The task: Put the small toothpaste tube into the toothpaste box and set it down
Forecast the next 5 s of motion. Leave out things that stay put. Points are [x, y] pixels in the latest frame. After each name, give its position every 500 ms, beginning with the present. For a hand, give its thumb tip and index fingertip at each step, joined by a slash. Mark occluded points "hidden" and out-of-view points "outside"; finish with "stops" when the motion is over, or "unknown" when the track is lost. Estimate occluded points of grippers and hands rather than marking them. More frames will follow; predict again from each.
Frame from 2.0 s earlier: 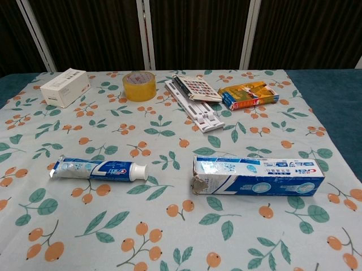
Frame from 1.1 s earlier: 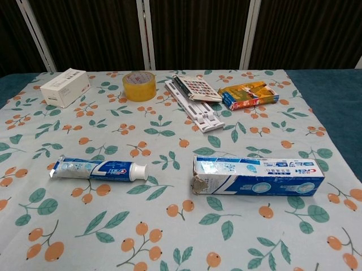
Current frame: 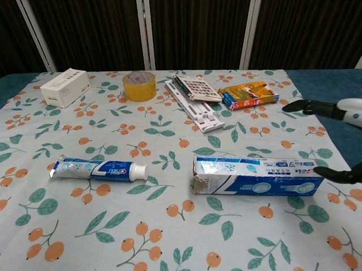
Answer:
blue and white toothpaste box: [258, 176] [258, 176] [259, 175] [267, 168] [288, 147] [313, 114] [320, 100] [323, 95] [325, 93] [323, 96] [317, 108]
small toothpaste tube: [100, 169] [100, 169] [100, 169] [100, 169] [100, 169] [100, 169] [100, 169] [99, 168] [98, 166] [93, 94] [100, 8]
left robot hand: outside outside outside outside outside [4, 146]/[22, 115] [59, 171]/[80, 142] [78, 175]/[93, 151] [83, 173]/[91, 156] [77, 102]/[84, 85] [78, 18]/[88, 0]
right robot hand: [315, 169]/[283, 109] [274, 185]/[250, 131] [268, 192]/[248, 145] [274, 180]/[264, 149] [299, 161]/[289, 127] [327, 133]/[316, 99] [333, 120]/[323, 85] [336, 116]/[327, 81] [338, 114]/[329, 80] [337, 117]/[328, 82] [331, 129]/[321, 91]

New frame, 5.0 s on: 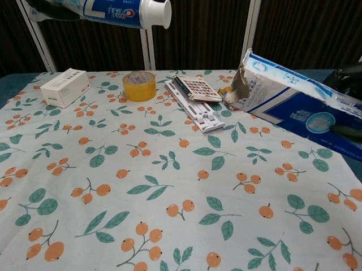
blue and white toothpaste box: [317, 108] [315, 103] [316, 98] [313, 103] [313, 100] [315, 81] [325, 42] [344, 13] [354, 3] hidden hidden
small toothpaste tube: [100, 8] [134, 42] [171, 55] [183, 51] [213, 53] [255, 39] hidden hidden hidden hidden hidden
left robot hand: [78, 18]/[88, 0] [110, 49]/[118, 25] [147, 60]/[155, 38] [158, 54]/[167, 34] [192, 56]/[205, 37] [232, 33]/[249, 9] outside outside outside outside outside
right robot hand: [331, 129]/[321, 91] [330, 125]/[320, 86] [331, 120]/[322, 81] [329, 125]/[318, 86] [329, 123]/[319, 84] [331, 108]/[331, 70] [339, 70]/[345, 38] outside outside outside outside

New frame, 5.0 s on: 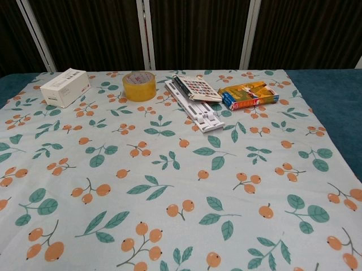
blue and white toothpaste box: hidden hidden hidden hidden hidden hidden [359, 28] [360, 40] [359, 67] [346, 134] [322, 171]
right robot hand: outside outside outside outside outside outside outside outside outside [351, 180]/[339, 142] [346, 189]/[323, 137]

